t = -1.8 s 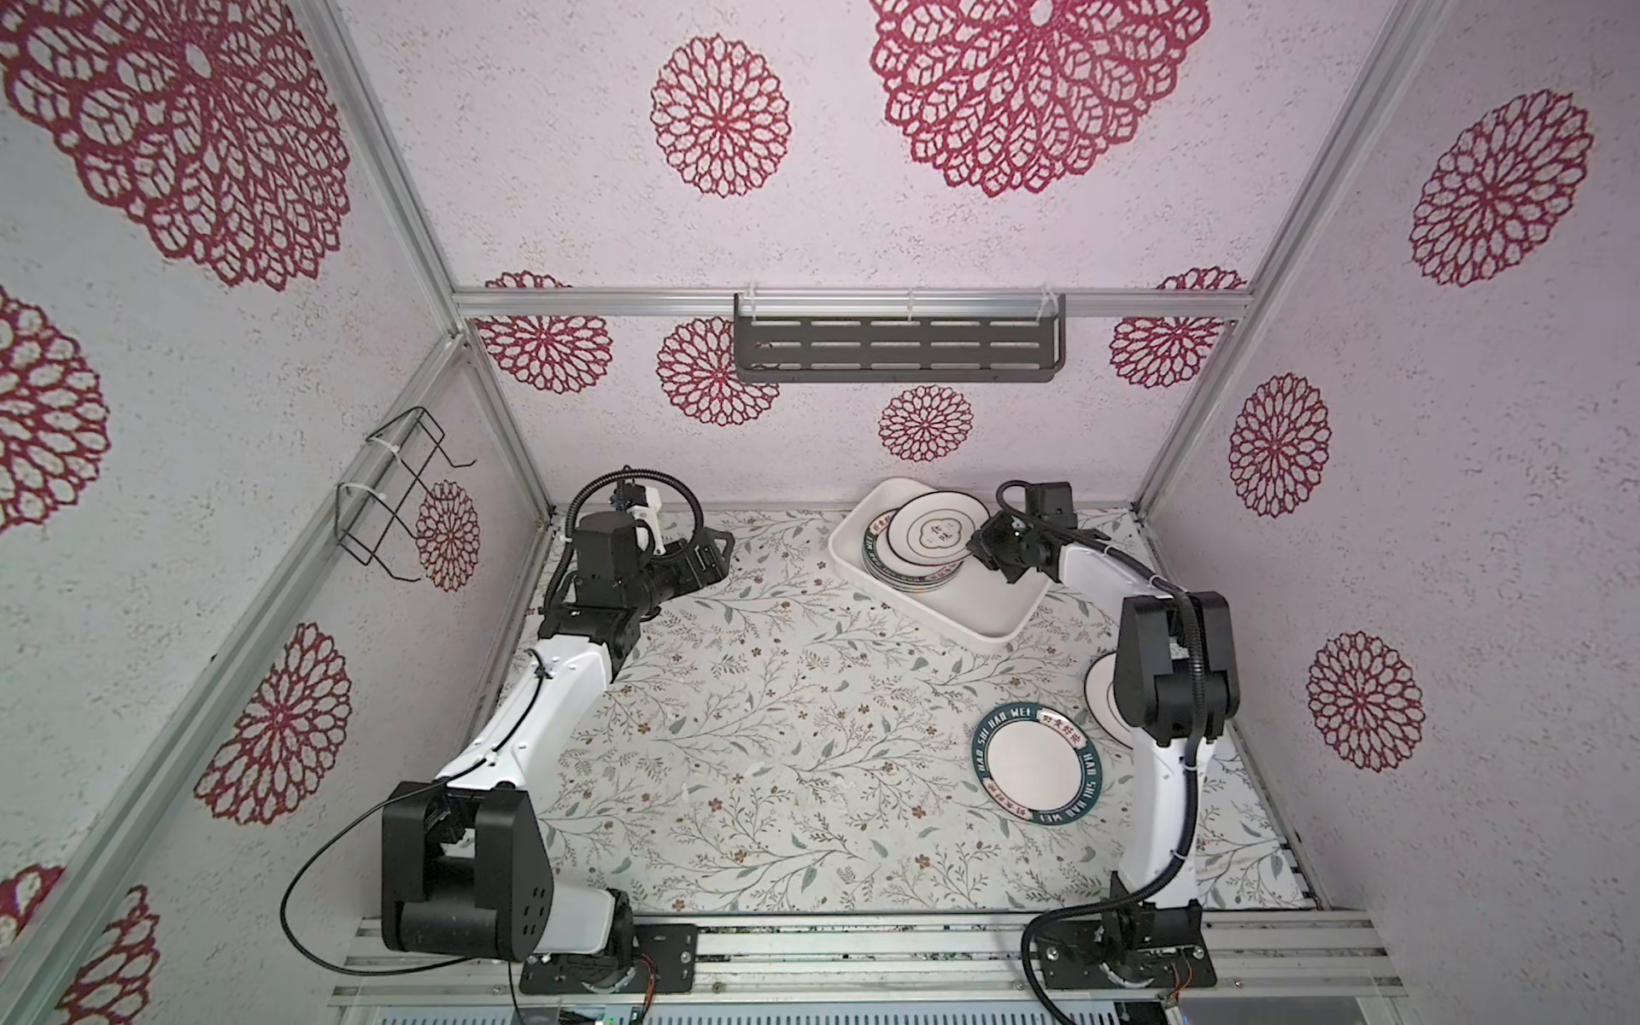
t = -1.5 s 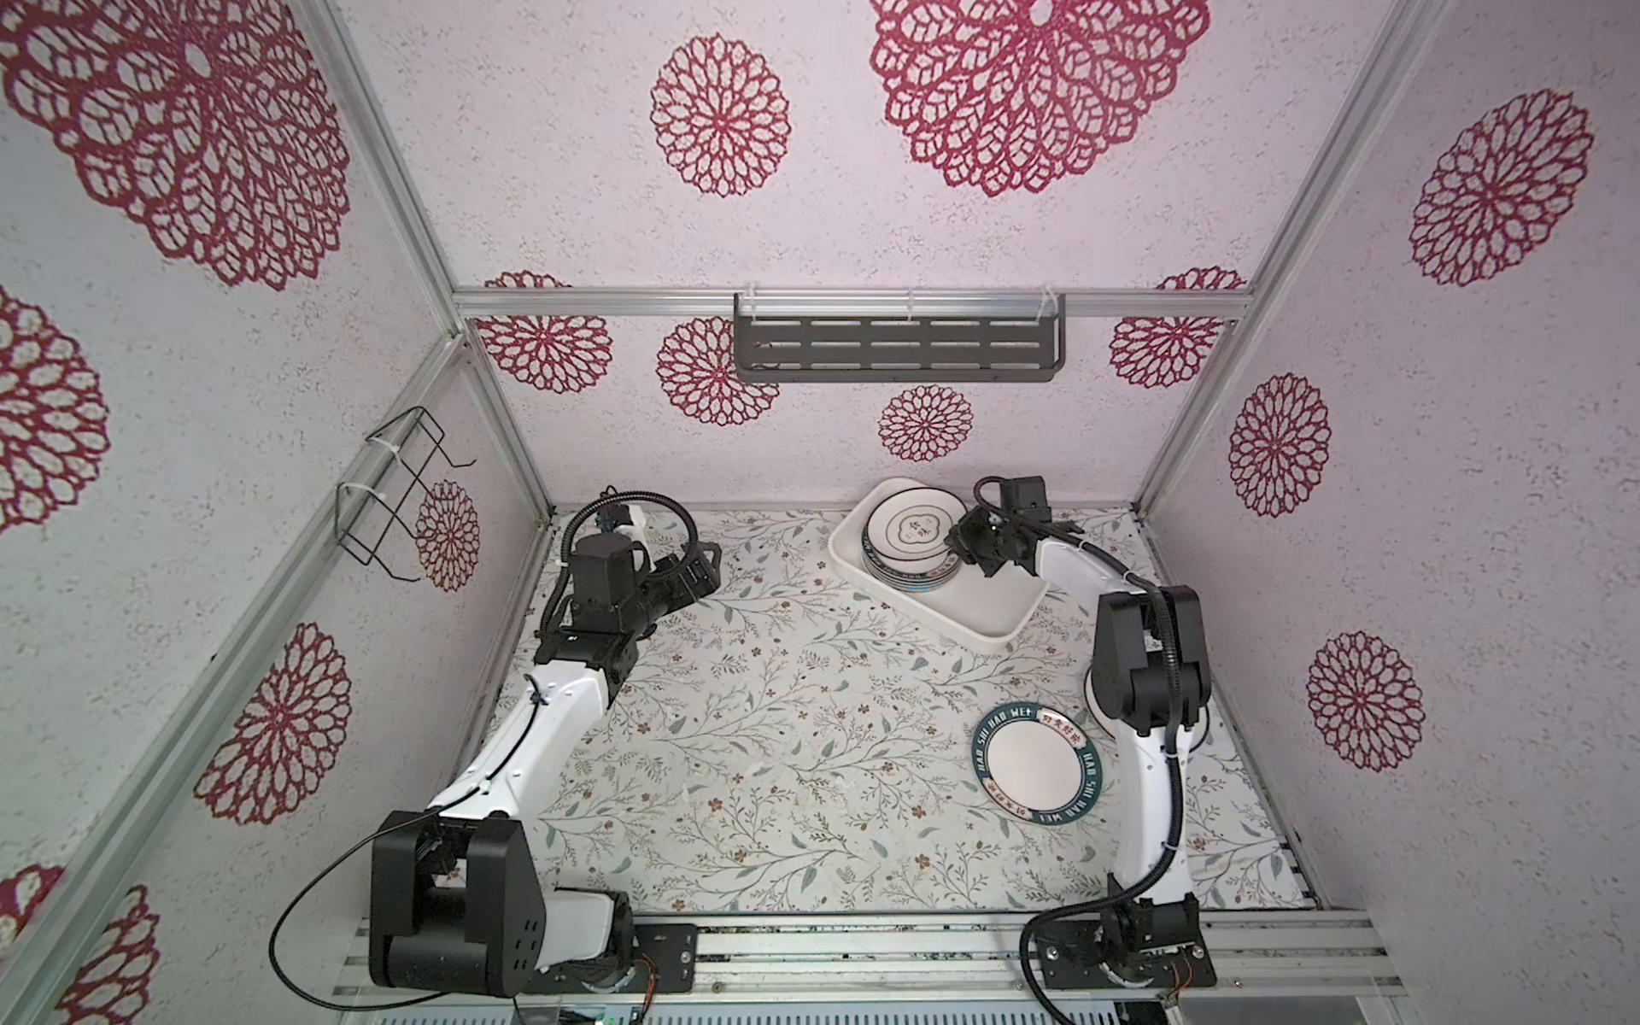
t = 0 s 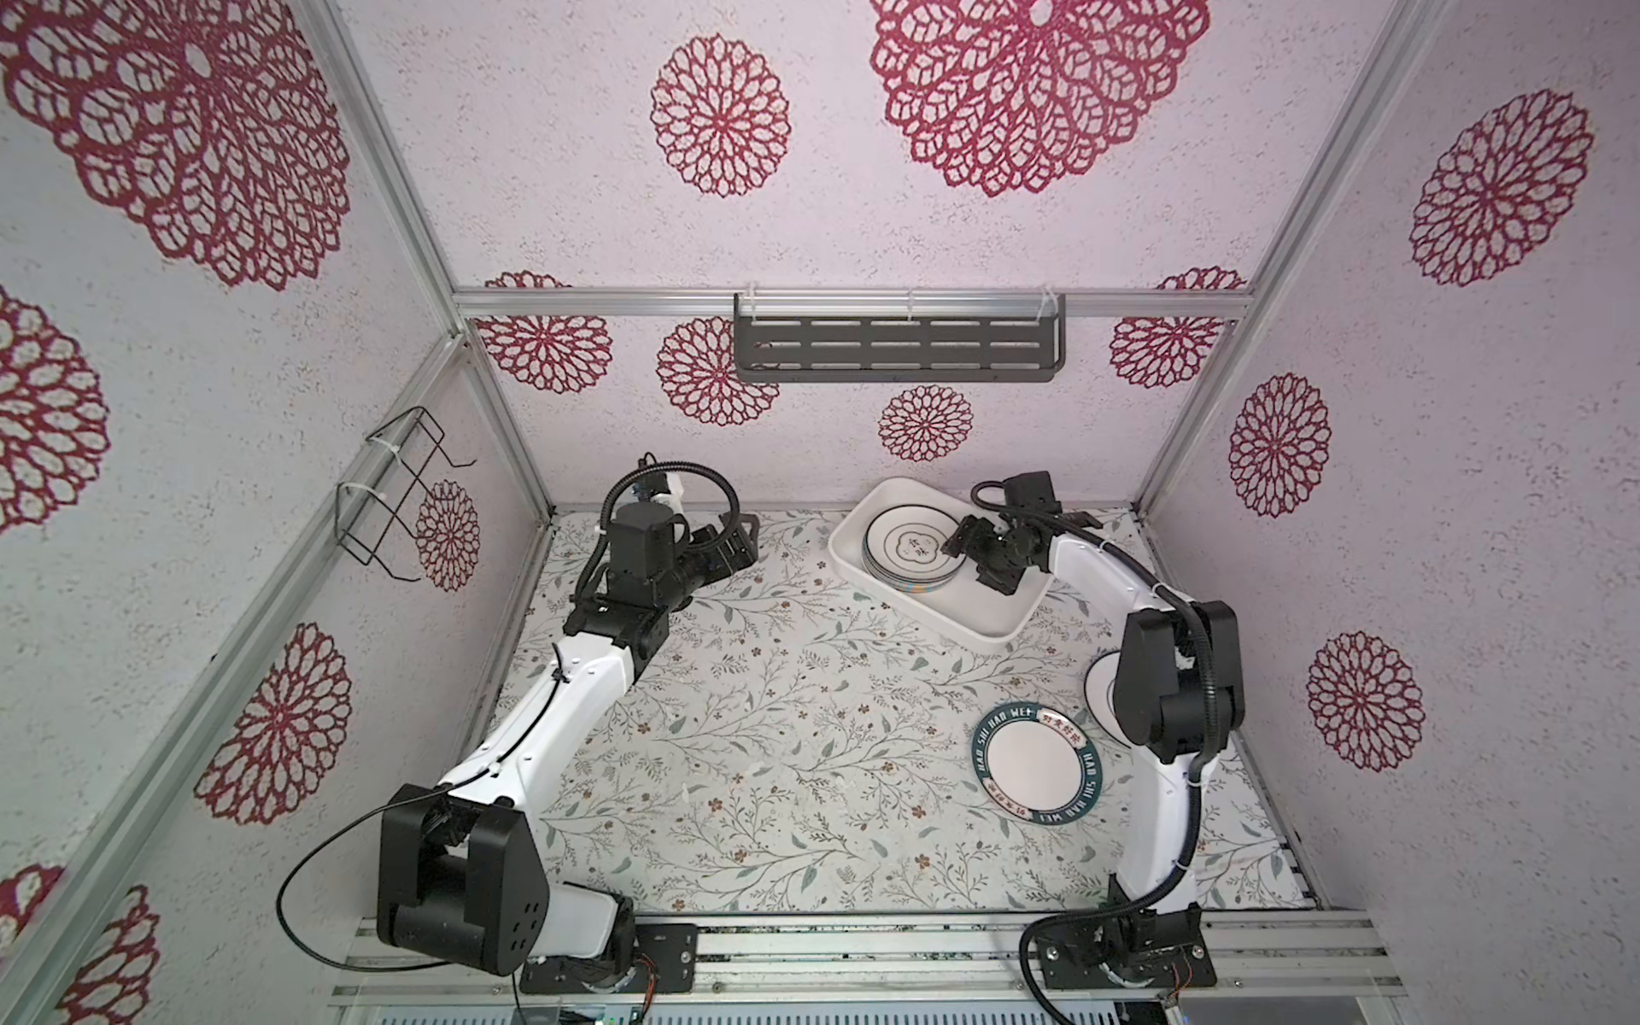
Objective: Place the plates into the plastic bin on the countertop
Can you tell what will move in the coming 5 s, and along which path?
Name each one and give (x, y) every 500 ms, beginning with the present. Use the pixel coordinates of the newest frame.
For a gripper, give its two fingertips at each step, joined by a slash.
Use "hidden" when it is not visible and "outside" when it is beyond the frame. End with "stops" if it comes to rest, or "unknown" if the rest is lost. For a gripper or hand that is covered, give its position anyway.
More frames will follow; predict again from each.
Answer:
plate with green lettered rim: (1035, 761) (1035, 761) (1035, 761) (1035, 761) (1035, 761) (1037, 762) (1042, 762) (1027, 737) (976, 669) (917, 550) (896, 520)
robot's left gripper: (705, 543)/(757, 522) (824, 597)/(876, 582) (932, 665)/(990, 663) (946, 698)/(999, 699) (958, 721)/(1004, 723) (981, 735)/(1013, 736) (989, 735)/(998, 734) (975, 715)/(979, 715) (926, 649)/(930, 649) (847, 543)/(850, 541) (844, 523)/(847, 522)
robot's right gripper: (944, 547)/(981, 575) (990, 564)/(1044, 590) (1068, 591)/(1127, 625) (1104, 604)/(1165, 644) (1105, 617)/(1166, 659) (1109, 626)/(1171, 668) (1113, 625)/(1174, 668) (1108, 612)/(1165, 654) (1085, 587)/(1134, 629) (1014, 565)/(1046, 600) (958, 534)/(978, 564)

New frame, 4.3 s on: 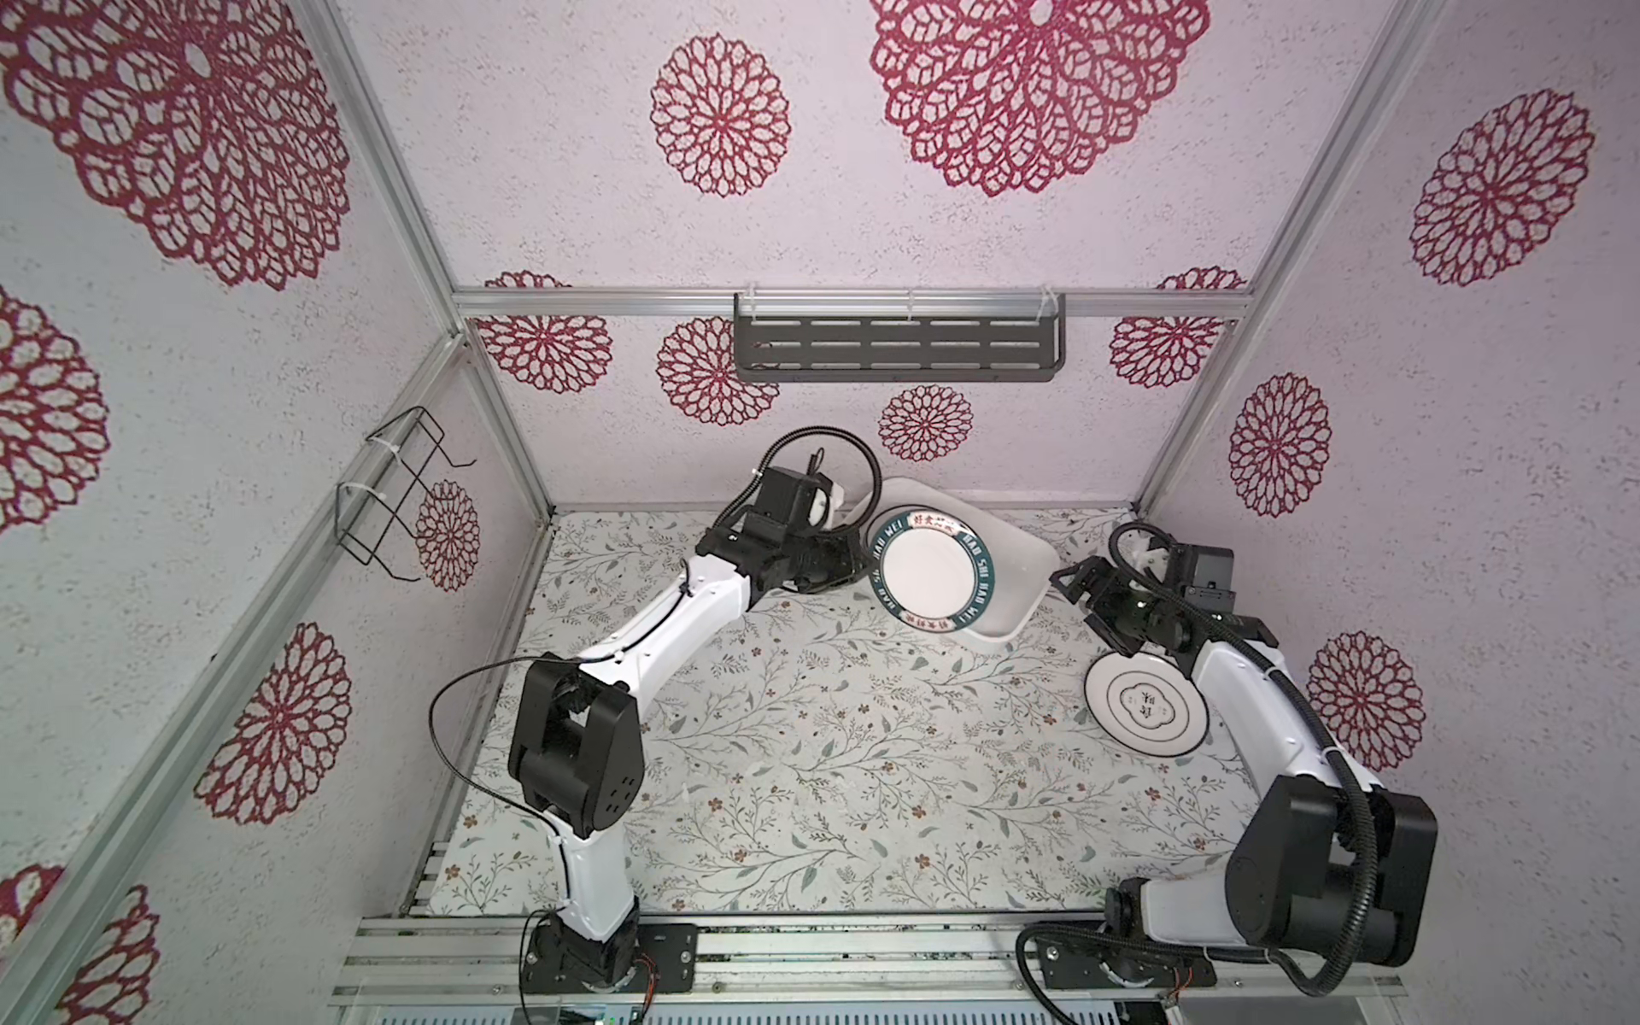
plate with green lettered rim: (928, 569) (902, 523) (887, 515) (889, 513) (896, 512) (901, 517) (906, 526) (917, 532) stops
robot's left gripper: (875, 567)/(879, 566) (845, 523)/(848, 521) (829, 515)/(832, 513) (831, 514)/(833, 512) (844, 514)/(847, 512) (831, 516)/(856, 495) (779, 500)/(826, 476) (737, 508)/(790, 487) (728, 513)/(781, 490) (731, 505)/(783, 483) (743, 504)/(793, 480)
robot's right gripper: (1051, 577)/(1087, 616) (974, 542)/(996, 572) (958, 523)/(977, 553) (945, 512)/(964, 541) (943, 521)/(949, 530) (947, 531)/(948, 533) (950, 541)/(951, 543) (960, 544)/(962, 546) (959, 550)/(960, 552) (953, 540)/(965, 556) (948, 540)/(976, 568)

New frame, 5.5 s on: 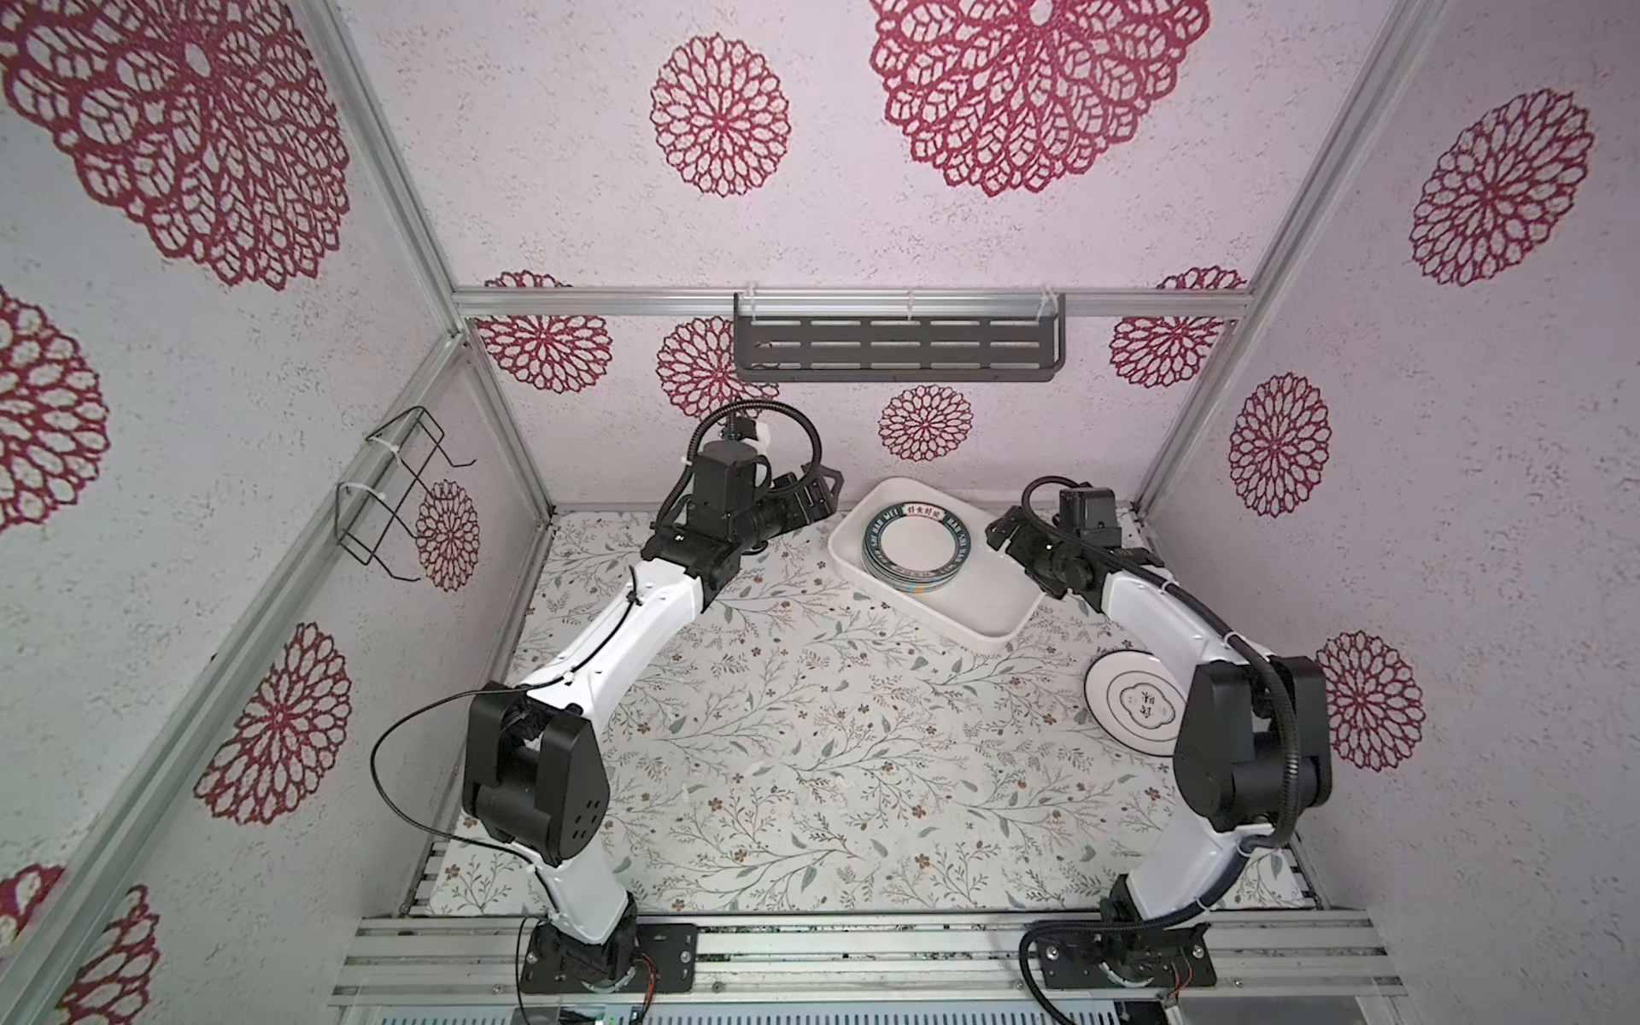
white plate with thin dark rim: (1145, 702) (1145, 702) (1145, 702) (1145, 702) (1145, 702) (1139, 698) (1147, 689) (1149, 640) (1106, 599) (1054, 580) (1002, 561)
robot's left gripper: (790, 498)/(840, 478) (875, 523)/(930, 514) (928, 554)/(985, 551) (938, 559)/(996, 557) (942, 561)/(1001, 560) (934, 569)/(994, 568) (934, 568)/(993, 567) (929, 567)/(989, 566) (911, 559)/(970, 554) (909, 546)/(956, 538) (925, 557)/(937, 554)
robot's right gripper: (989, 529)/(1033, 565) (1083, 617)/(1129, 666) (1155, 693)/(1191, 758) (1156, 735)/(1178, 798) (1164, 725)/(1174, 771) (1160, 746)/(1161, 753) (1169, 739)/(1169, 742) (1191, 683)/(1192, 686) (1110, 603)/(1111, 606) (1049, 585)/(1049, 586) (1033, 583)/(1034, 585)

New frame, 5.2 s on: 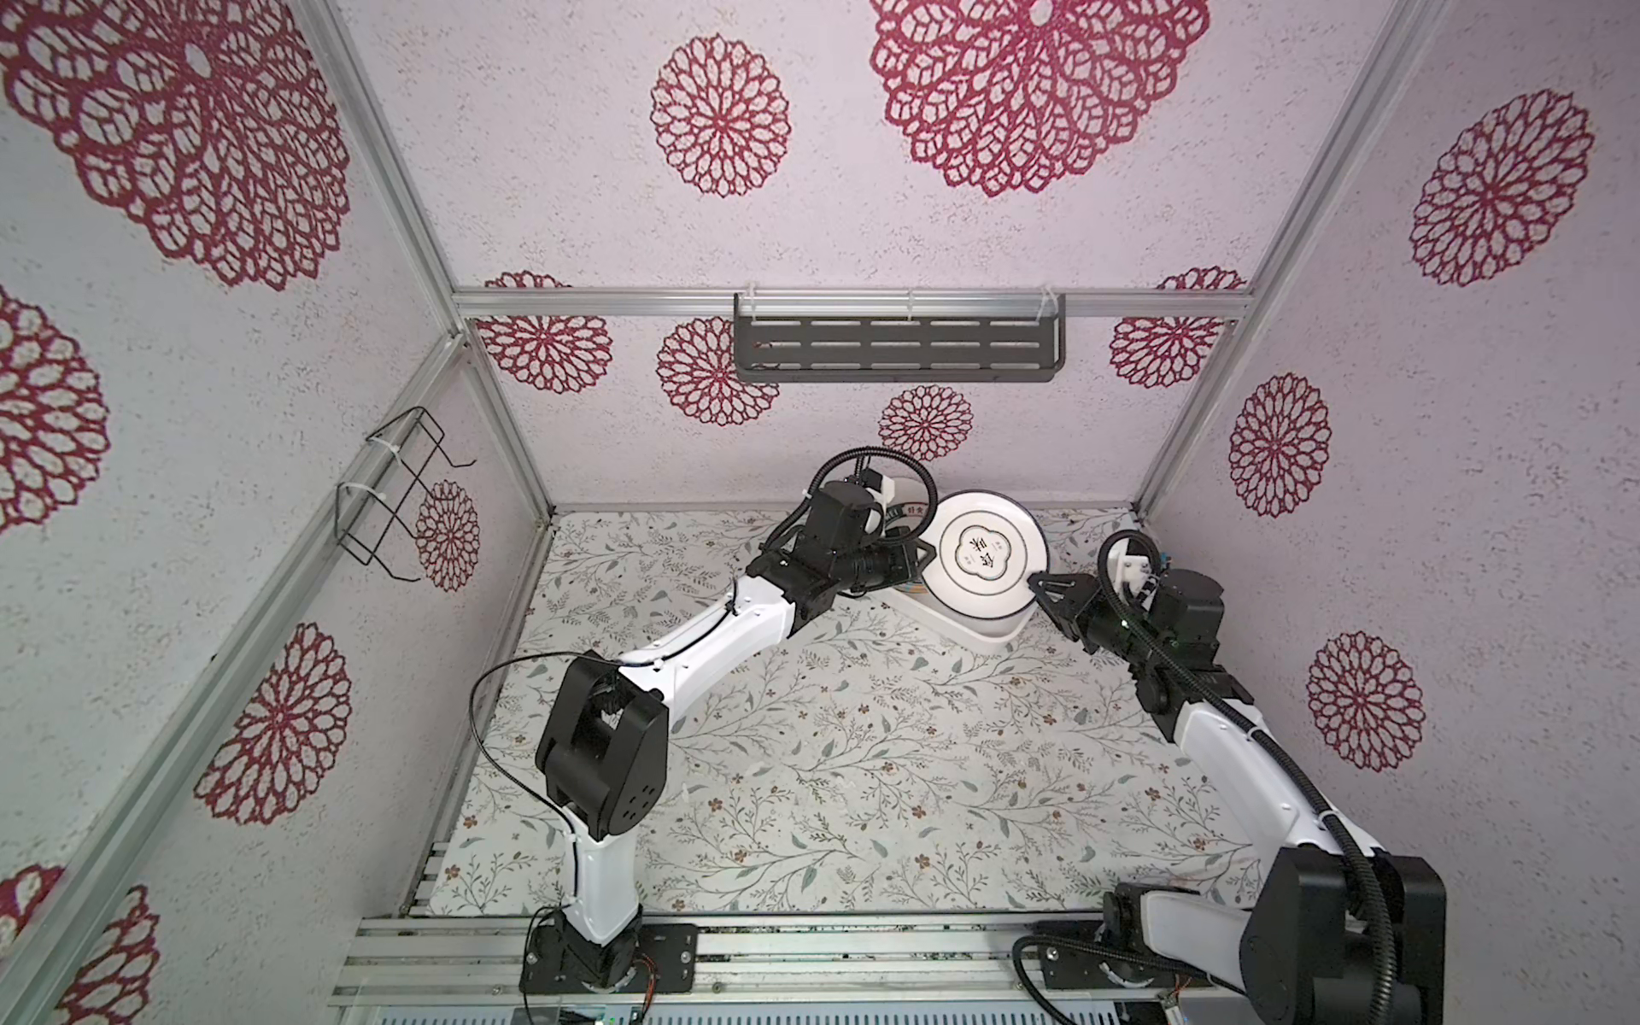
white plate with thin dark rim: (981, 553) (953, 544) (924, 534) (907, 527) (897, 521) (897, 524) (907, 534) stops
robot's left gripper: (927, 554)/(935, 551) (916, 546)/(920, 544) (885, 532)/(889, 530) (853, 532)/(855, 529) (848, 537)/(851, 534) (860, 539)/(863, 536) (874, 548)/(884, 532) (867, 554)/(890, 527) (875, 554)/(901, 528) (882, 559)/(912, 535) (882, 563)/(916, 541)
robot's right gripper: (1029, 578)/(1033, 586) (1024, 546)/(1041, 575) (1027, 531)/(1056, 567) (1052, 518)/(1086, 554) (1065, 521)/(1099, 559) (1064, 527)/(1098, 567) (1064, 529)/(1098, 569) (1064, 529)/(1098, 569) (1061, 541)/(1095, 582) stops

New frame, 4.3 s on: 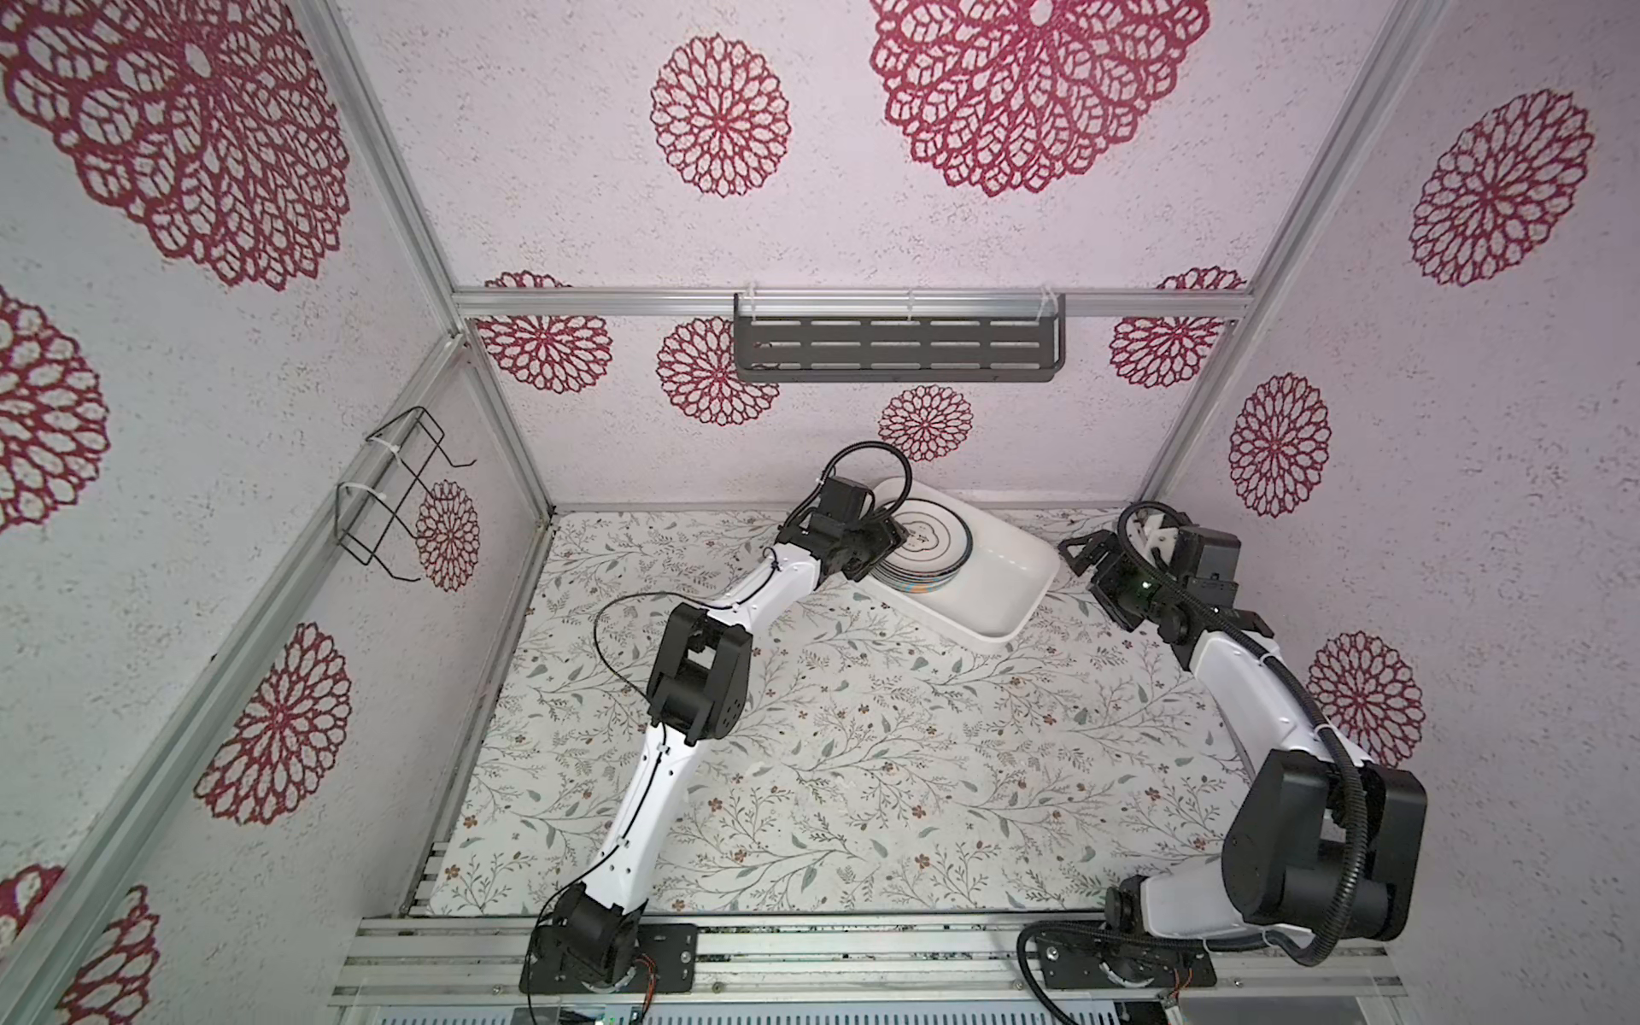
robot's left gripper: (881, 557)/(909, 533) (881, 562)/(914, 539) (879, 562)/(917, 539) (856, 546)/(905, 525) (785, 517)/(839, 495) (651, 567)/(711, 537) (550, 682)/(617, 645) (523, 721)/(588, 680) (535, 677)/(598, 647) (539, 642)/(602, 618) (543, 645)/(605, 621)
robot's right gripper: (1062, 545)/(1096, 586) (1061, 546)/(1095, 586) (1061, 546)/(1095, 586) (1060, 552)/(1094, 593) (1075, 576)/(1116, 617) (1123, 639)/(1176, 687) (1141, 701)/(1200, 753) (1140, 706)/(1202, 753) (1129, 700)/(1195, 737) (1105, 685)/(1172, 712) (1064, 662)/(1130, 674)

